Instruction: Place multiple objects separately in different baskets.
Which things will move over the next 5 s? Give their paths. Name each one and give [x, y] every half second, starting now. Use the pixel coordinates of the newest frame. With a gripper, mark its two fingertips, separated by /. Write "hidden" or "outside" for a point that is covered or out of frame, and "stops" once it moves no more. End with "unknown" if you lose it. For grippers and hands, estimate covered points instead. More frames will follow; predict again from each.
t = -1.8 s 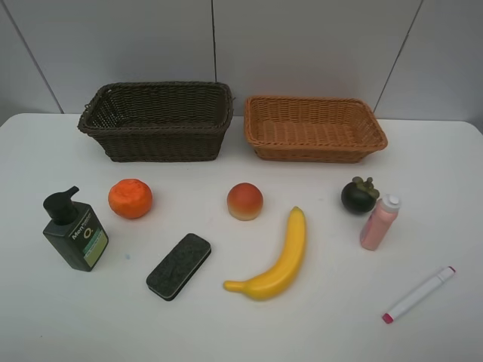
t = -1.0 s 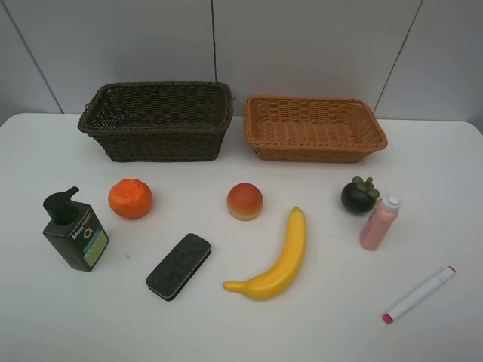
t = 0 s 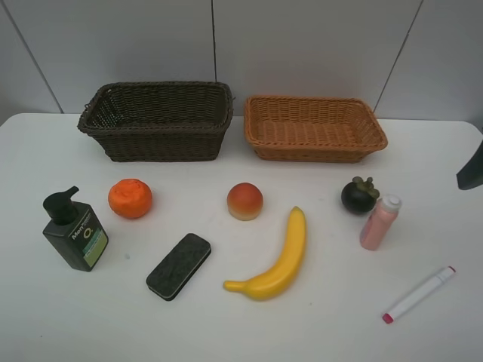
pink bottle with white cap: [380, 222] [380, 222] [380, 222] [380, 222] [380, 222] [380, 223] [387, 201] [357, 125] [269, 46] [212, 87] [208, 105]
black robot gripper: [460, 189]/[481, 198] [404, 196]/[461, 208] [371, 208]/[424, 219] [357, 220]/[409, 230] [351, 227]/[397, 235] [358, 227]/[391, 233] [370, 206]/[395, 210] [339, 128]/[366, 131] [254, 49]/[278, 48] [202, 91]/[212, 85] [200, 108]/[209, 102]

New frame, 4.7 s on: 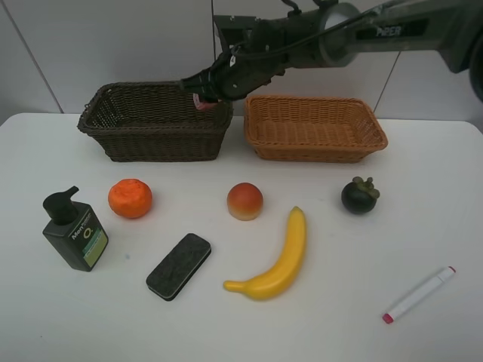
pink bottle with white cap: [211, 98] [206, 110] [205, 122] [211, 124] stops
black robot gripper: [202, 101]/[211, 95] [199, 114]/[207, 107] [186, 126]/[204, 110] [186, 111]/[201, 103] [203, 95]/[221, 88] [267, 96]/[310, 73] [294, 127]/[337, 109] [321, 157]/[364, 144] [342, 187]/[384, 178] [337, 204]/[377, 193] [338, 211]/[377, 201]

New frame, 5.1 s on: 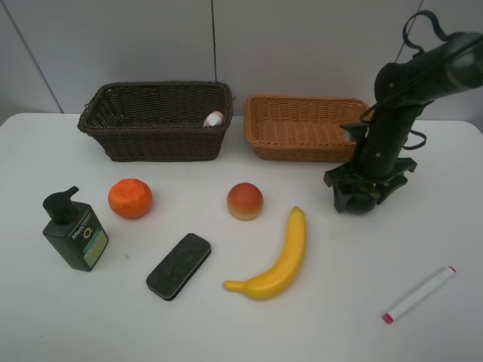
dark mangosteen: [360, 196] [365, 145] [369, 94] [364, 84] [351, 103] [339, 122] [333, 127] [331, 122] [329, 117] stops
black robot gripper: [339, 212]/[377, 203] [343, 159]/[381, 151] [347, 105]/[385, 99] [343, 94]/[380, 88] [332, 112]/[369, 106] [322, 130]/[358, 124] [336, 135]/[378, 131] [369, 130]/[423, 129] [402, 126]/[467, 127] [415, 203]/[481, 226] [398, 245]/[457, 291]

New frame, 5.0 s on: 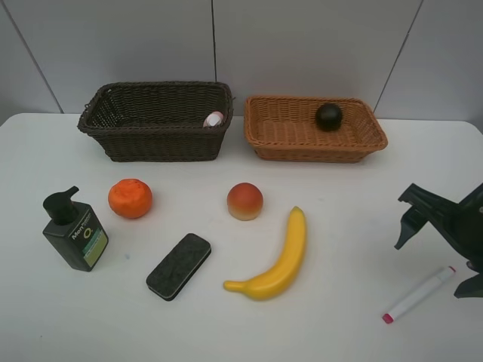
white marker with pink ends: [419, 295] [419, 295] [419, 295] [419, 295] [419, 295] [419, 295] [420, 295] [420, 295] [427, 269] [422, 135] [318, 47]
black robot gripper: [396, 248]/[455, 296] [390, 258]/[448, 305] [380, 267]/[435, 311] [379, 282]/[432, 329] [379, 289]/[432, 336] [377, 287]/[430, 334] [395, 303]/[409, 316] [395, 304]/[410, 317] [402, 280]/[418, 292] [403, 150]/[421, 158] [312, 72]/[327, 71]

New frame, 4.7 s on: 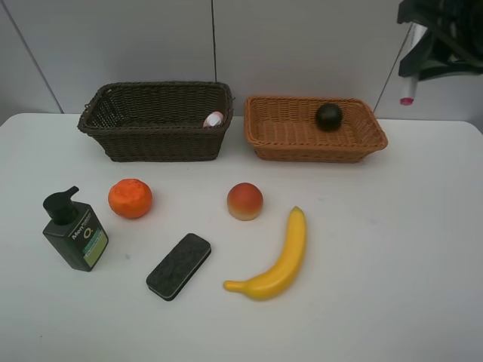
white marker with pink ends: [414, 56] [246, 43] [156, 72] [158, 88] [159, 117] [160, 132] stops
black robot gripper: [400, 74]/[418, 78] [246, 72]/[259, 67] [160, 97]/[171, 90] [162, 112]/[174, 105] [158, 120]/[174, 109] [158, 101]/[173, 93] [193, 86]/[226, 85] [246, 105]/[304, 109] [285, 213]/[346, 219] [271, 246]/[326, 255] [266, 257]/[319, 267]

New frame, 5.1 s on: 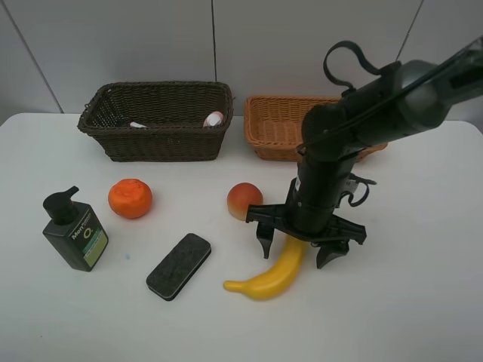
yellow banana: [279, 263] [281, 267] [286, 259] [292, 242] [312, 148] [329, 81] [326, 99] [313, 113] [311, 117] [299, 132] [299, 133]
black robot gripper: [266, 258]/[318, 268] [276, 262]/[310, 268] [283, 254]/[310, 258] [288, 238]/[316, 240] [306, 149]/[334, 144] [324, 90]/[344, 78] [329, 118]/[332, 102] [323, 135]/[324, 118] [320, 140]/[321, 122] [313, 139]/[306, 127] [321, 99]/[309, 89]

